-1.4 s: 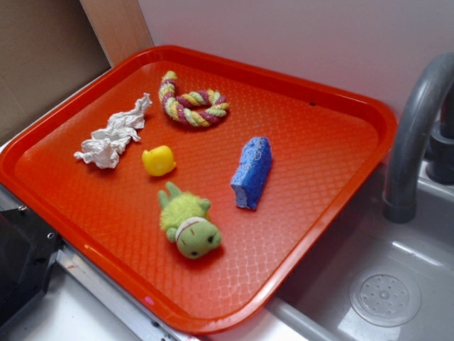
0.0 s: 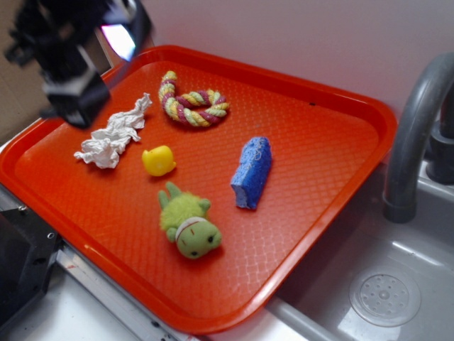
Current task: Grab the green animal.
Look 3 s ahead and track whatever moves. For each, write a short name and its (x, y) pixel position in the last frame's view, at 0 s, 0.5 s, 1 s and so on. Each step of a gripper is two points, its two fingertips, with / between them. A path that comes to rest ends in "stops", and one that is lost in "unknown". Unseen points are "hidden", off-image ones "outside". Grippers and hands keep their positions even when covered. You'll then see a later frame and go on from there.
green plush animal: (189, 222) (189, 222) (189, 222) (194, 220) (196, 218) (159, 193) (55, 77)
blue sponge: (252, 173) (252, 173) (252, 173) (252, 172) (255, 170) (243, 170) (236, 168)
robot's right gripper: (140, 44)/(108, 97) (200, 125)/(137, 167) (222, 178)/(160, 211) (227, 223)/(167, 253) (225, 232)/(184, 255) (204, 208)/(170, 235) (92, 72)/(74, 105)

